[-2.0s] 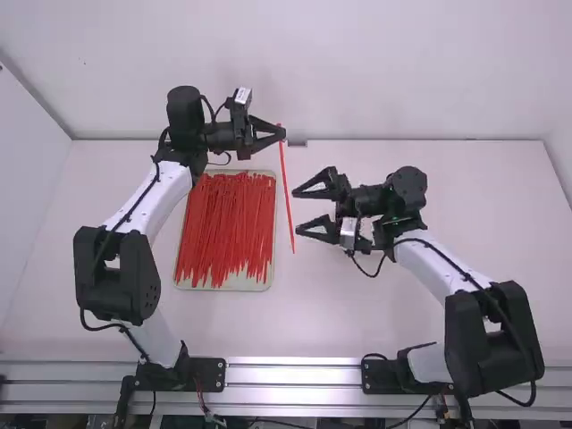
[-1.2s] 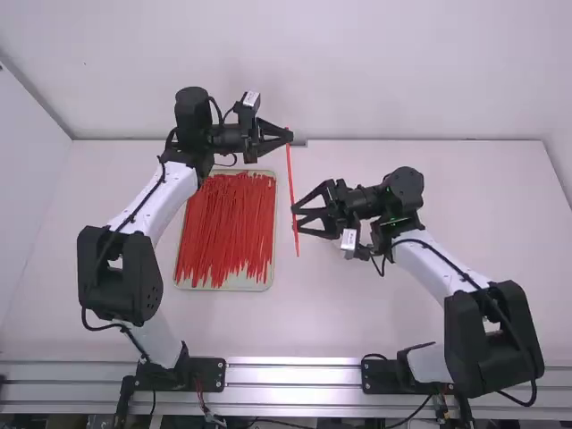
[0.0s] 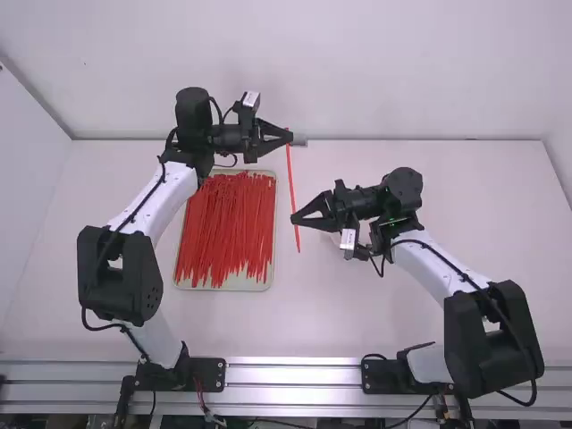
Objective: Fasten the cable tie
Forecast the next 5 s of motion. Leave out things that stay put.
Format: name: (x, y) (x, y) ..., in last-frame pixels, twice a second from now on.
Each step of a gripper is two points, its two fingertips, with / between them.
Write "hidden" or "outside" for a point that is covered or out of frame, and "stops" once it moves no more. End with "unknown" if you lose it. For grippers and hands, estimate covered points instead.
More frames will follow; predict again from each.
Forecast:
red cable tie: (292, 190) (292, 186) (291, 183) (289, 179) (288, 173) (289, 162) stops
robot's right gripper: (292, 220)/(292, 220) (295, 217)/(295, 217) (294, 209)/(294, 209) (295, 205)/(295, 205) (284, 204)/(284, 204) (289, 177)/(289, 177) (285, 186)/(285, 186) (285, 180)/(285, 180) (286, 175)/(286, 175) stops

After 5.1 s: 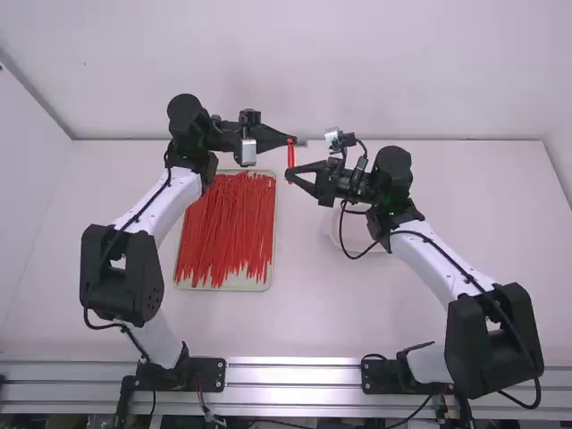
red cable tie: (290, 162) (290, 160) (292, 159) (294, 157) (298, 156) (301, 158) (303, 163) (306, 168) (310, 172) (311, 176) (309, 187)
robot's left gripper: (296, 140)/(296, 140) (296, 145)/(296, 145) (296, 148)/(296, 148) (301, 148)/(301, 148) (305, 149)/(305, 149) (308, 151)/(308, 151) (307, 159)/(307, 159) (311, 165)/(311, 165) (318, 170)/(318, 170) (317, 172)/(317, 172) (314, 190)/(314, 190)
robot's right gripper: (287, 172)/(287, 172) (287, 168)/(287, 168) (289, 164)/(289, 164) (292, 160)/(292, 160) (298, 157)/(298, 157) (300, 155)/(300, 155) (317, 153)/(319, 149) (307, 159)/(309, 151) (308, 155)/(308, 155) (307, 156)/(307, 156) (305, 165)/(305, 165)

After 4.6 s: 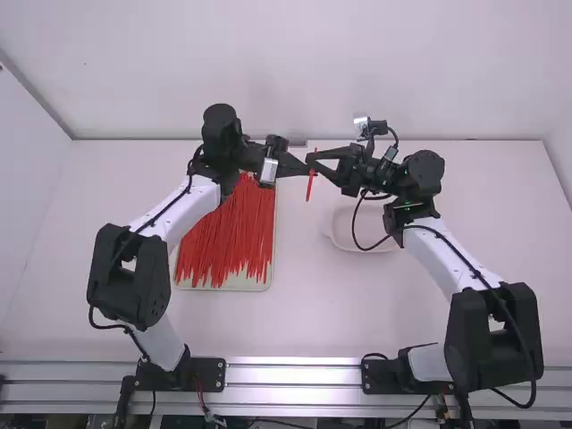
red cable tie: (311, 177) (309, 190) (306, 203) (307, 203) (310, 192) (313, 146) (321, 126) stops
robot's left gripper: (317, 173)/(317, 173) (313, 198)/(313, 198) (305, 233)/(305, 233) (301, 242)/(301, 242) (303, 231)/(303, 231) (305, 184)/(305, 184) (312, 168)/(312, 168) (318, 171)/(318, 171) stops
robot's right gripper: (307, 157)/(307, 157) (306, 164)/(306, 164) (308, 166)/(308, 166) (308, 167)/(308, 167) (315, 157)/(316, 154) (350, 160)/(352, 149) (320, 169)/(320, 158) (318, 155)/(319, 149) (314, 156)/(316, 150) stops

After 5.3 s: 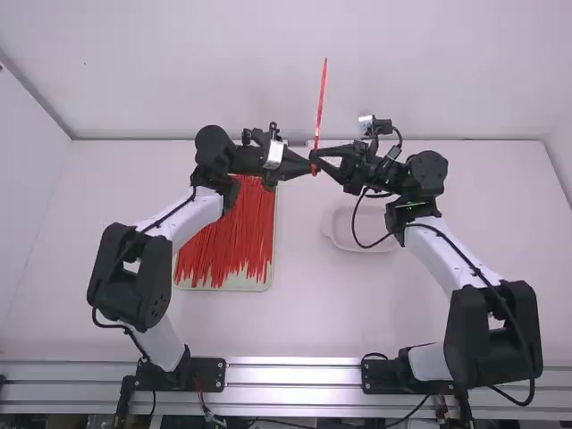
red cable tie: (319, 122) (340, 119) (345, 140) (351, 160) (360, 178) (366, 199) (361, 216) stops
robot's left gripper: (320, 168)/(320, 168) (319, 133)/(322, 175) (314, 136)/(325, 163) (306, 156)/(316, 186) (299, 179)/(309, 207) (298, 184)/(306, 211) (296, 188)/(305, 213) (272, 184)/(296, 198) (265, 188)/(291, 197) (221, 175)/(246, 179) (192, 178)/(209, 180)
robot's right gripper: (311, 154)/(311, 154) (330, 152)/(330, 152) (372, 151)/(372, 151) (365, 180)/(365, 180) (357, 199)/(357, 199) (366, 211)/(366, 211) (349, 214)/(380, 214) (355, 209)/(387, 212) (358, 216)/(393, 217) (392, 223)/(421, 224) (395, 258)/(410, 258)

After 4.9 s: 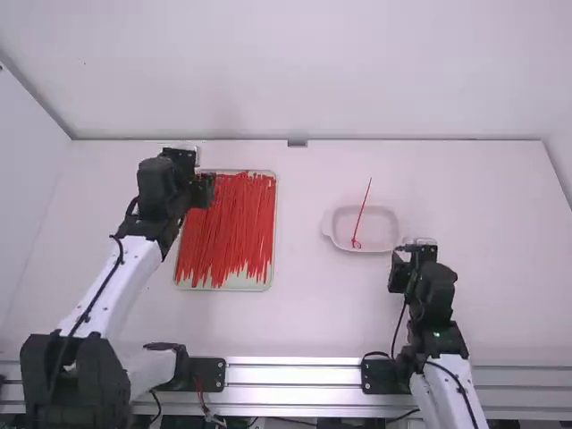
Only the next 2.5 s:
robot's left gripper: (197, 173)/(216, 175) (189, 212)/(195, 212) (193, 246)/(193, 246) (194, 258)/(194, 258) (189, 249)/(189, 249) unknown
robot's right gripper: (395, 252)/(413, 252) (403, 253)/(408, 253) (412, 245)/(412, 245) stops

